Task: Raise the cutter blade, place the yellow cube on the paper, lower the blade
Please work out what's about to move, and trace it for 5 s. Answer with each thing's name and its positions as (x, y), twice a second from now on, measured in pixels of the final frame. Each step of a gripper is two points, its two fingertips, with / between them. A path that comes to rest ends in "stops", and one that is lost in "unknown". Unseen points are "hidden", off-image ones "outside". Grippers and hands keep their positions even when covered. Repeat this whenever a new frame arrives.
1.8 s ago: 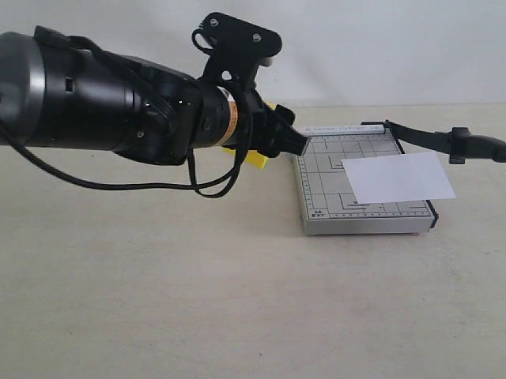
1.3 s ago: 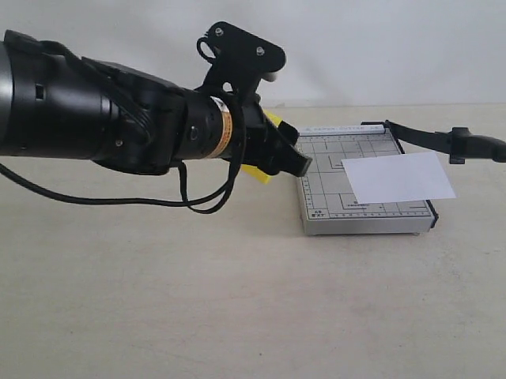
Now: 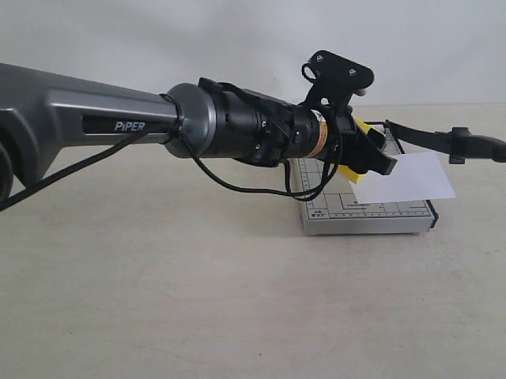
yellow cube: (355, 151) (355, 160) (355, 165) (355, 165) (356, 166) (357, 166) (355, 165) (361, 154) (362, 154) (360, 158) (358, 163)
robot's left gripper: (345, 130)/(384, 150) (344, 143)/(382, 163) (344, 144)/(382, 165) (347, 145)/(384, 166) (347, 145)/(385, 166) (347, 145)/(385, 166) (344, 144)/(382, 165) (352, 135)/(390, 155) (351, 129)/(397, 153) (332, 63)/(384, 84) (228, 49)/(239, 52)

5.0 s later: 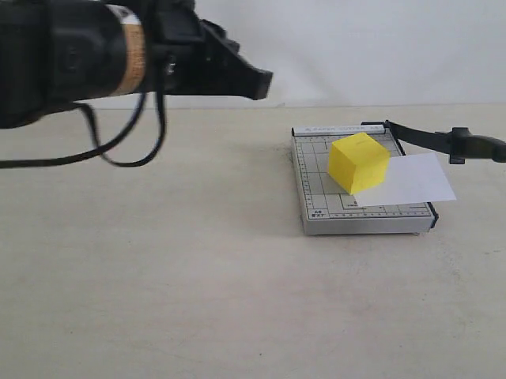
robot's left gripper: (218, 48)/(228, 52) outside/(5, 51) outside outside outside outside outside outside outside outside outside

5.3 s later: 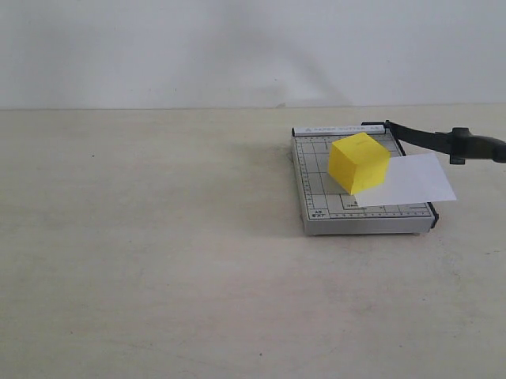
black cutter blade arm with handle: (451, 143) (451, 143) (451, 143) (451, 143) (451, 143) (451, 143) (451, 143) (451, 143) (451, 143) (451, 143) (447, 170)
robot's right gripper: outside outside outside outside outside (487, 67)/outside (408, 78)/(459, 64) (393, 97)/(438, 82) (382, 115)/(424, 99) (395, 116)/(414, 109) (394, 155)/(412, 149)

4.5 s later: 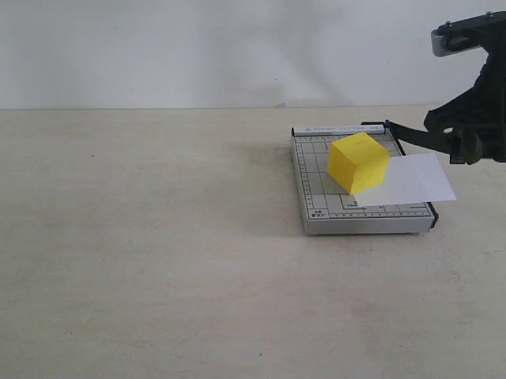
black cutter blade arm with handle: (451, 143) (447, 172) (444, 192) (443, 195) (442, 198) (441, 200) stops
robot's right gripper: (395, 115)/(414, 109) (394, 159)/(412, 154) (389, 187)/(405, 182) (386, 196)/(402, 192) (386, 196)/(402, 192) (384, 207)/(398, 203) (388, 160)/(418, 152) outside outside outside (497, 175)/(498, 175)

